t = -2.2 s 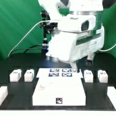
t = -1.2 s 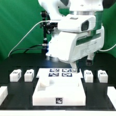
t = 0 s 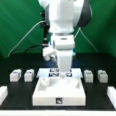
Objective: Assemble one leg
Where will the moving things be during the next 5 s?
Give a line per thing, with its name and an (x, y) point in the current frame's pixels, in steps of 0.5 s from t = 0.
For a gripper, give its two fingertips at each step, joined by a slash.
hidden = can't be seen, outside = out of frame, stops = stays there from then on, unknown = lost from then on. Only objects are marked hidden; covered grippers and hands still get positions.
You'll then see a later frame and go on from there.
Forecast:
white square tabletop: (59, 91) (60, 90) (60, 89) (63, 90) (67, 93) (79, 97) (88, 100) stops
gripper: (68, 76)/(65, 70) (54, 84)/(55, 77) (54, 81)/(54, 79) (54, 80)/(54, 80) (55, 82)/(55, 81) (76, 90)/(76, 89) (77, 91)/(77, 90) (78, 96)/(76, 86) (78, 96)/(76, 85) (83, 83)/(88, 75) (92, 73)/(107, 69)

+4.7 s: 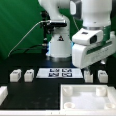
gripper: (90, 75)/(100, 69) (92, 72)/(109, 69) (98, 73)/(115, 71) (99, 70)/(115, 69) (100, 72)/outside (101, 74)/outside (102, 77)/outside (102, 77)/outside (98, 75)/(114, 75) (99, 76)/(113, 76) (102, 76)/(109, 76)

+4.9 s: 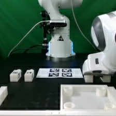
white table leg with tags: (105, 76) (105, 76) (103, 68) (101, 61) (106, 67) (109, 77) (112, 87) (113, 92) (112, 92) (111, 92) (110, 93)
gripper: (102, 76)/(109, 76) (102, 76)/(109, 76) (99, 60)/(107, 58) (91, 53)/(100, 52) (102, 63)/(111, 62) (102, 71)/(113, 70) (106, 81)/outside (108, 86)/outside (105, 85)/(115, 83) (104, 86)/(114, 85) (105, 88)/(115, 87)

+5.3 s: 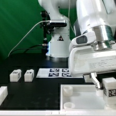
gripper: (105, 89)/(115, 87) (99, 90)/outside (101, 92)/outside (101, 83)/outside (96, 94)/outside (102, 93)/(112, 90) (103, 92)/(114, 91) (114, 90)/outside (111, 87)/outside (105, 87)/outside (106, 91)/outside

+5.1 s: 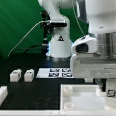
gripper: (106, 91)/outside (108, 91)/outside (113, 90)/(113, 97) (105, 88)/outside (99, 95)/outside (104, 93)/outside (100, 93)/(107, 95) (97, 92)/(110, 97) (98, 91)/(110, 98) (96, 88)/outside (103, 89)/outside

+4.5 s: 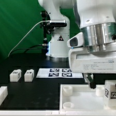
gripper: (96, 88)/outside (103, 89)/outside (106, 94)/outside (107, 94)/outside (109, 92)/(110, 97) (107, 89)/outside (103, 90)/outside (102, 94)/outside (104, 91)/(110, 96) (110, 90)/(107, 97) (109, 86)/outside

